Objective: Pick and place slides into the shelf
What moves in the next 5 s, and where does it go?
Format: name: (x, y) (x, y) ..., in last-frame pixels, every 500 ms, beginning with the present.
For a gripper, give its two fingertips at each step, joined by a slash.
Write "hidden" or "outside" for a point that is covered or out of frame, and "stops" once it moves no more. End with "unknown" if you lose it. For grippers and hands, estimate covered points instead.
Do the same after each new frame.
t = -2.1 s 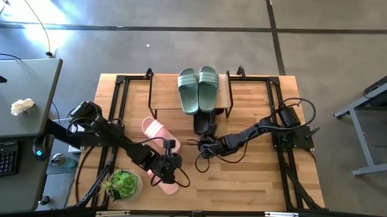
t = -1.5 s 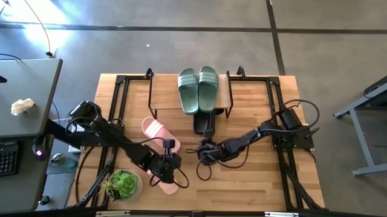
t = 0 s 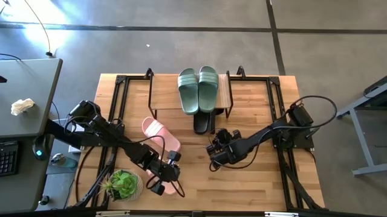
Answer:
robot's right gripper: (214, 137)/(219, 135) (210, 131)/(215, 129) (210, 128)/(214, 126) (209, 127)/(213, 126) (211, 126)/(213, 125) (216, 131)/(216, 131) (218, 136)/(218, 136) (217, 136)/(217, 136) (214, 132)/(214, 132) (213, 132)/(217, 129) (217, 140)/(219, 137)

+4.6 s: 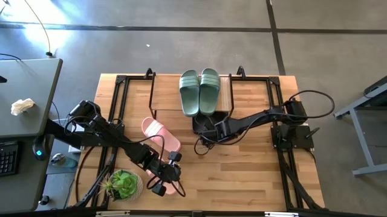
robot's right gripper: (213, 133)/(217, 129) (218, 144)/(220, 141) (221, 155)/(221, 155) (216, 142)/(216, 142) (215, 134)/(215, 134) (218, 131)/(218, 131) (217, 138)/(217, 138) (200, 141)/(200, 141) (200, 136)/(200, 136) (200, 133)/(200, 133) (200, 138)/(200, 138)

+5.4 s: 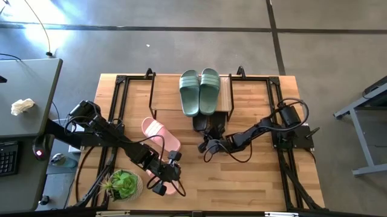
robot's left gripper: (179, 179)/(179, 179) (179, 179)/(179, 179) (179, 179)/(179, 179) (175, 173)/(175, 173) (160, 140)/(160, 140) (156, 137)/(156, 137) (161, 140)/(161, 140) (162, 142)/(162, 143) (163, 135)/(168, 142) (161, 135)/(165, 142) (154, 129)/(159, 136)
robot's right gripper: (201, 132)/(201, 132) (201, 130)/(201, 130) (200, 133)/(200, 133) (192, 151)/(192, 151) (193, 151)/(193, 151) (193, 152)/(193, 152) (190, 161)/(190, 158) (183, 172)/(183, 166) (187, 169)/(186, 163) stops

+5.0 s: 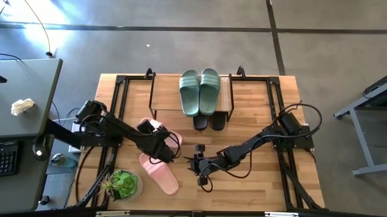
pink slide sandal: (161, 133) (161, 133) (159, 134) (160, 138) (164, 145) stops
robot's left gripper: (154, 129)/(159, 136) (153, 129)/(157, 135) (150, 130)/(155, 136) (154, 134)/(154, 135) (160, 137)/(161, 138) (160, 136)/(161, 138) (160, 134)/(161, 139) (160, 144)/(162, 149) (157, 168)/(159, 173) (151, 173)/(154, 178) (148, 169)/(151, 174)
robot's right gripper: (188, 169)/(188, 163) (188, 168)/(188, 163) (188, 167)/(188, 162) (189, 167)/(189, 162) (193, 171)/(192, 166) (191, 190)/(189, 184) (190, 190)/(186, 184) (190, 184)/(187, 178) (201, 183)/(199, 176) (204, 181)/(202, 174) (204, 181)/(202, 174)

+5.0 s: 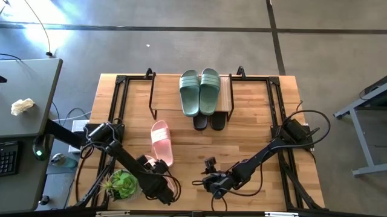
pink slide sandal: (156, 177) (153, 174) (154, 175) (161, 182) (173, 183) (183, 167) (185, 154) (183, 148) stops
robot's left gripper: (148, 169)/(151, 174) (147, 167)/(149, 170) (146, 170)/(147, 170) (153, 173)/(153, 173) (170, 171)/(170, 171) (183, 154)/(183, 154) (179, 145)/(179, 145) (182, 141)/(182, 141) (180, 140)/(181, 142) (178, 140)/(180, 147) (179, 143)/(182, 152)
robot's right gripper: (204, 181)/(202, 174) (204, 181)/(202, 174) (204, 180)/(202, 174) (203, 180)/(202, 173) (206, 181)/(204, 174) (213, 182)/(211, 176) (218, 182)/(218, 176) stops

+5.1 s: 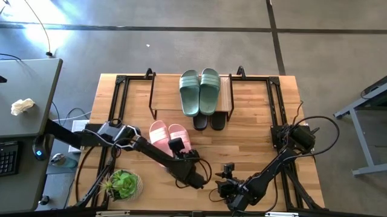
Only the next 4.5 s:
pink slide sandal: (161, 143) (161, 143) (161, 143) (161, 143) (161, 142) (164, 143) (166, 143) (167, 141) (168, 140) (164, 139)
robot's left gripper: (180, 145)/(183, 154) (174, 165)/(176, 173) (159, 154)/(161, 158) (153, 142)/(156, 147) (154, 137)/(158, 142) (159, 138)/(159, 139) (163, 139)/(163, 140) (165, 135)/(165, 135) (161, 133)/(162, 135) (160, 132)/(163, 138)

